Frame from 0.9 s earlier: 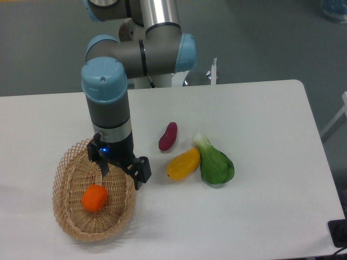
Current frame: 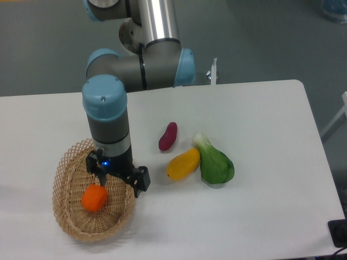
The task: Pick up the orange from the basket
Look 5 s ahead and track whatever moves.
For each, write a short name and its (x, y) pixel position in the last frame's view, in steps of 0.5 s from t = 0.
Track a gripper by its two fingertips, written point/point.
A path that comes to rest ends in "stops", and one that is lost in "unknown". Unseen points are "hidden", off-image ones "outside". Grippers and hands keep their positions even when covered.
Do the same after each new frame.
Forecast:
orange: (94, 198) (94, 198) (94, 198) (94, 198) (94, 198) (94, 198) (94, 198) (97, 198) (101, 197) (108, 195) (126, 186)
gripper: (137, 194)/(106, 183) (124, 205)/(92, 197) (116, 204)/(85, 195) (113, 204)/(82, 194) (107, 205)/(78, 196) (103, 205)/(75, 196) (106, 203)/(79, 192) (103, 204)/(84, 197) (100, 204)/(86, 199) (115, 198)/(99, 190) (136, 183)/(119, 174)

